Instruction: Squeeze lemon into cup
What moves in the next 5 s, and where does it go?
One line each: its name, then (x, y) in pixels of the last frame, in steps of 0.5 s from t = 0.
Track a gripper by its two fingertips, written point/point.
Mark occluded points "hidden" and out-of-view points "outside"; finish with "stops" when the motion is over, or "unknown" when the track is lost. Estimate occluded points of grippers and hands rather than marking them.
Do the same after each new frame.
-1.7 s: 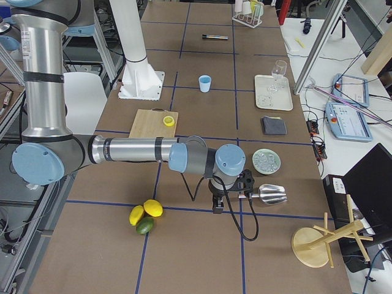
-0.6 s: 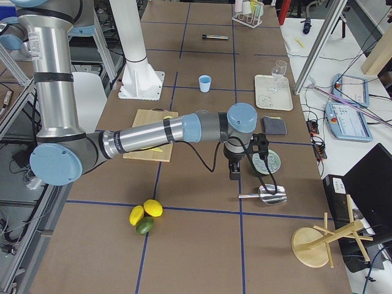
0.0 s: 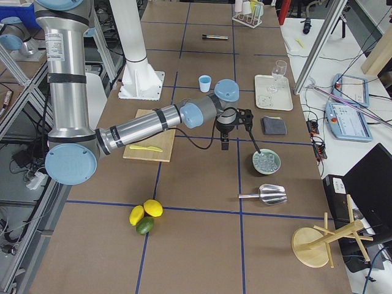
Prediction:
robot's right gripper: (224, 132)/(224, 149) (209, 125)/(208, 141) (187, 115)/(185, 128) (173, 112)/(171, 124) (171, 112)/(169, 123) (169, 113)/(166, 125) (167, 115)/(165, 126) stops

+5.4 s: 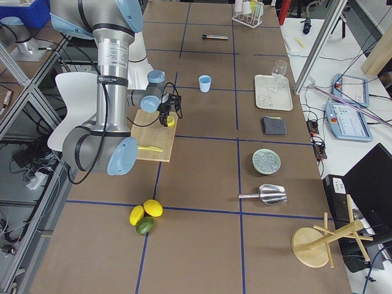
yellow lemon half: (170, 121) (170, 120) (170, 118) (170, 117) (173, 111) (183, 97) (192, 87) (197, 82) (203, 78) (207, 75) hidden
robot's right gripper: (168, 118)/(166, 126) (168, 118)/(166, 125) (168, 118)/(167, 124) (168, 115)/(167, 123) (171, 112)/(169, 120) (178, 104)/(176, 111) (192, 80)/(190, 87) (204, 70)/(202, 76) (206, 72)/(204, 78) stops

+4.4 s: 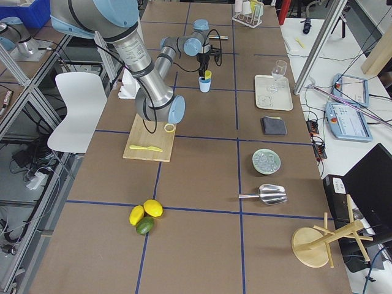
robot's left gripper: outside outside outside outside outside/(227, 2) (225, 11)/(225, 16) (222, 24)/(222, 29) (219, 30)/(218, 36) (218, 33)/(217, 38) stops
robot's right gripper: (205, 74)/(203, 80) (205, 72)/(202, 80) (209, 74)/(206, 83) (217, 86)/(218, 95) (230, 97)/(233, 110) (235, 116)/(240, 131) (232, 127)/(237, 144) stops

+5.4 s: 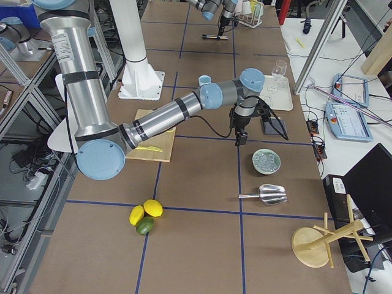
steel muddler with black tip: (215, 37) (217, 33) (221, 32) (225, 31) (228, 30) (229, 31) (229, 32) (219, 46) (213, 56) (213, 60) (212, 65)
robot's left gripper: (217, 37)/(217, 39) (219, 34)/(218, 36) (228, 23)/(227, 25) (231, 24)/(229, 26) (232, 32)/(230, 33) (233, 31)/(231, 32) (233, 29)/(231, 30) (221, 45)/(219, 45) (216, 54)/(213, 55) (216, 58)/(213, 59) (214, 64)/(212, 65)
robot's right gripper: (231, 128)/(237, 145) (232, 128)/(237, 144) (231, 128)/(236, 145) (228, 130)/(233, 146) (224, 138)/(228, 156) (217, 163)/(220, 184) (222, 187)/(225, 210) (225, 192)/(226, 214) stops

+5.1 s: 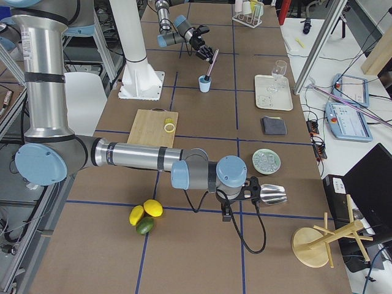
steel muddler with black tip: (211, 66) (209, 72) (213, 65) (219, 56) (221, 51) (216, 51) (214, 43) (212, 37) stops
robot's left gripper: (214, 65)/(211, 66) (212, 70)/(209, 71) (213, 64)/(210, 66) (222, 49)/(219, 50) (226, 49)/(223, 50) (220, 50)/(219, 51) (218, 43)/(218, 44) (214, 37)/(214, 40) (213, 33)/(213, 35) (214, 35)/(214, 38) (214, 37)/(214, 40)

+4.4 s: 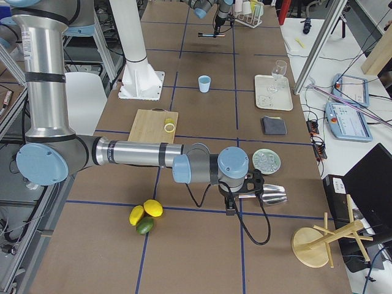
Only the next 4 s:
robot's left gripper: (213, 34)/(213, 37) (214, 37)/(214, 39) (216, 34)/(215, 40) (227, 18)/(226, 25) outside/(229, 1) outside outside outside outside
robot's right gripper: (227, 186)/(229, 209) (228, 186)/(229, 209) (228, 185)/(230, 207) (227, 185)/(229, 207) (226, 186)/(228, 208) (228, 180)/(230, 202) (229, 176)/(230, 198) (228, 177)/(229, 199) (223, 184)/(223, 206)

